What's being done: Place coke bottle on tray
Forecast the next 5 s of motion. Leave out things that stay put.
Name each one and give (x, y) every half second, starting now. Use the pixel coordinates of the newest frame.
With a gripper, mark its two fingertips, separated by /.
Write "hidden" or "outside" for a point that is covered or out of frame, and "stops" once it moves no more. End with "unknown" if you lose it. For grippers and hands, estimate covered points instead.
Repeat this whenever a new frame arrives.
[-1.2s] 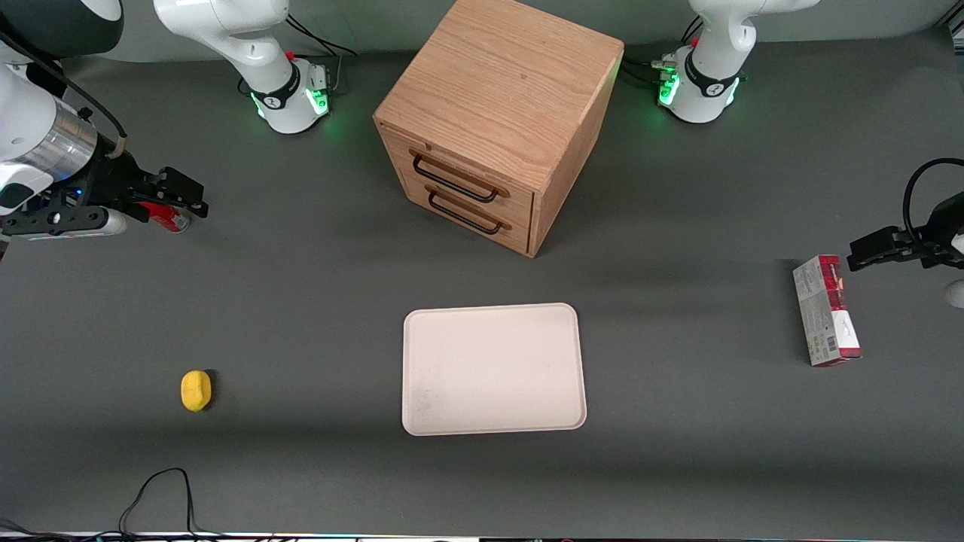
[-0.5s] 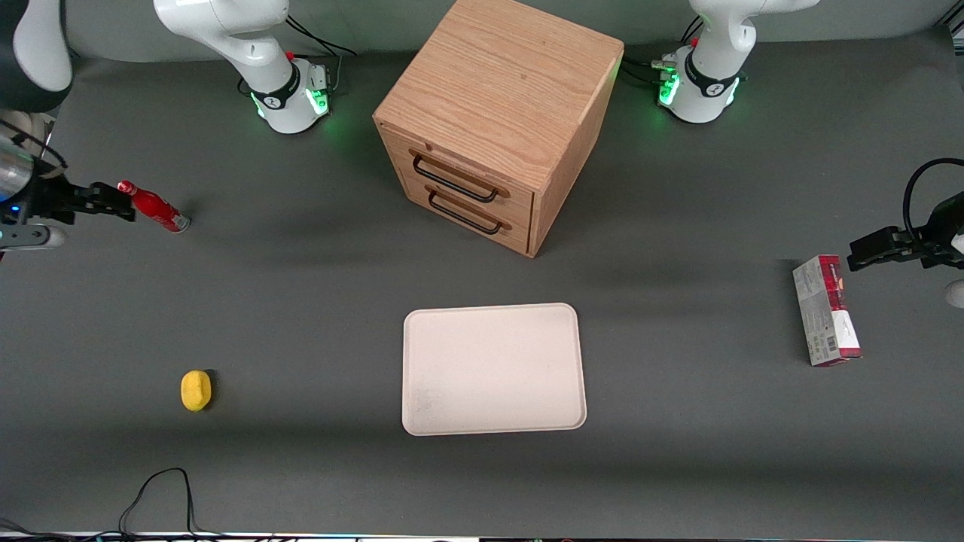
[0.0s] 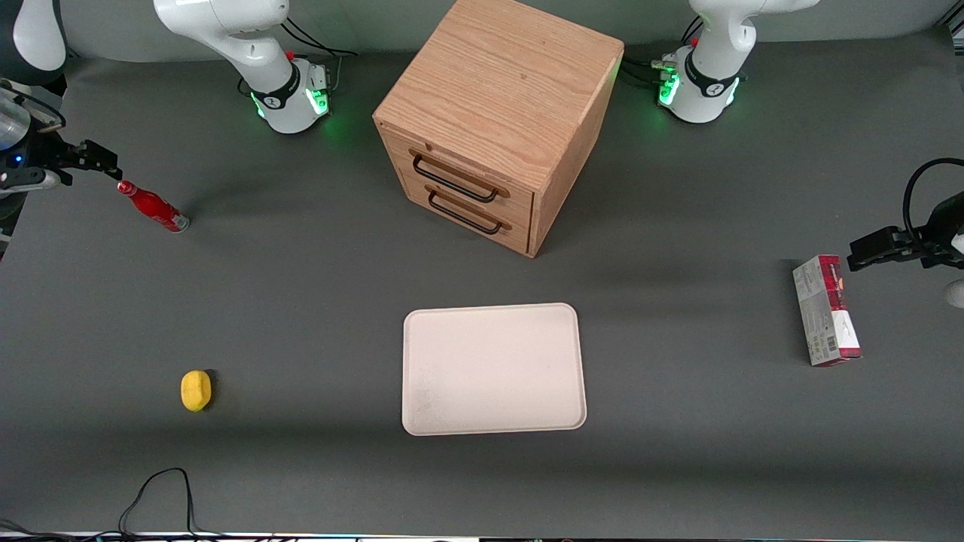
red coke bottle: (155, 208) (155, 208) (155, 208) (155, 208) (155, 208) (155, 208) (157, 209) (161, 210) (215, 230) (308, 264) (401, 298)
gripper: (74, 183)/(120, 178) (86, 177)/(127, 170) (95, 183)/(135, 176) (101, 192)/(142, 185) (107, 195)/(144, 187) (124, 197)/(138, 194) (125, 199)/(138, 195) (118, 201)/(134, 196) (155, 212)/(174, 207) (298, 235)/(318, 231) (372, 287)/(390, 283)

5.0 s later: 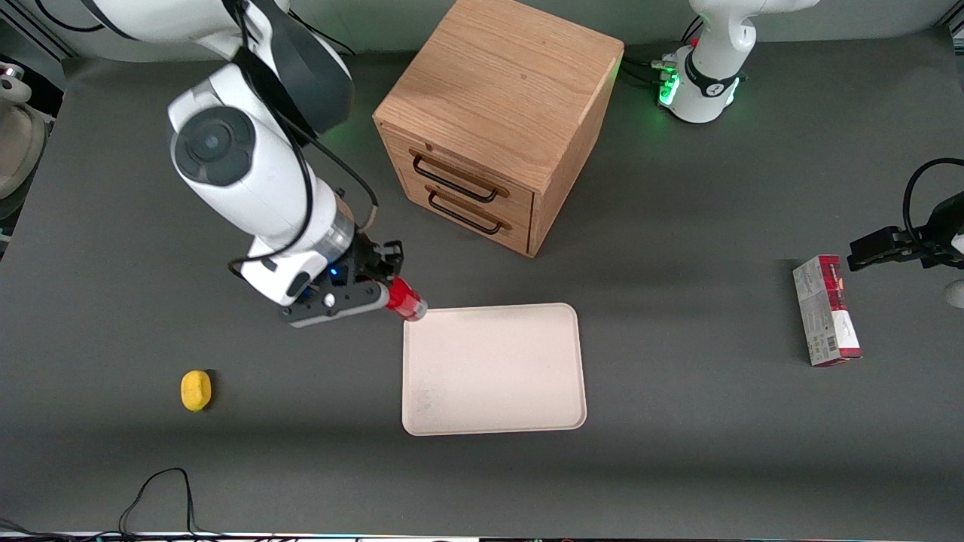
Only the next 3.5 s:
red coke bottle: (401, 298) (409, 327) (417, 356) (425, 385) stops
gripper: (372, 287)/(390, 283) (390, 333)/(407, 329) (399, 357)/(415, 353) (402, 374)/(417, 370) (398, 382)/(416, 377) (382, 389)/(429, 377) (303, 336)/(357, 328) (131, 252)/(185, 250)

